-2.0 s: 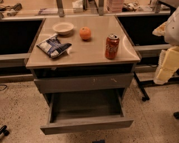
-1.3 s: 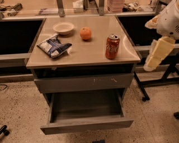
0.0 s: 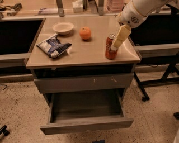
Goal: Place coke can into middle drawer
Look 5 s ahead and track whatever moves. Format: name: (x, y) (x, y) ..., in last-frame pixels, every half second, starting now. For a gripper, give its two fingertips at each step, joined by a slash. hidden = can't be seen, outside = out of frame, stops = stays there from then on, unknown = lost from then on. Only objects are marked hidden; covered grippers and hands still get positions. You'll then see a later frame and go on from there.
red coke can: (112, 47) (112, 47) (112, 47) (112, 46) (112, 45) (112, 45) (111, 47) (111, 51) (111, 58) (112, 66) (111, 82)
robot gripper: (113, 49)/(116, 18) (111, 50)/(116, 22) (109, 51)/(114, 25) (108, 51)/(113, 28) (107, 47)/(109, 35) (108, 48)/(109, 35) (107, 50)/(109, 36) (107, 55)/(108, 40) (108, 63)/(108, 47) (108, 70)/(109, 54) (107, 86)/(106, 72)

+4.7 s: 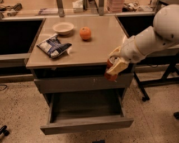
red coke can: (112, 68) (111, 87) (111, 95) (110, 100) (109, 103) (107, 106) (106, 108) (105, 108) stops
robot gripper: (108, 73)/(109, 57) (107, 91)/(106, 77) (108, 99)/(107, 86) (107, 104)/(107, 92) (106, 107)/(105, 95) (105, 110)/(104, 98) (104, 112)/(103, 100) (103, 112)/(102, 101) stops

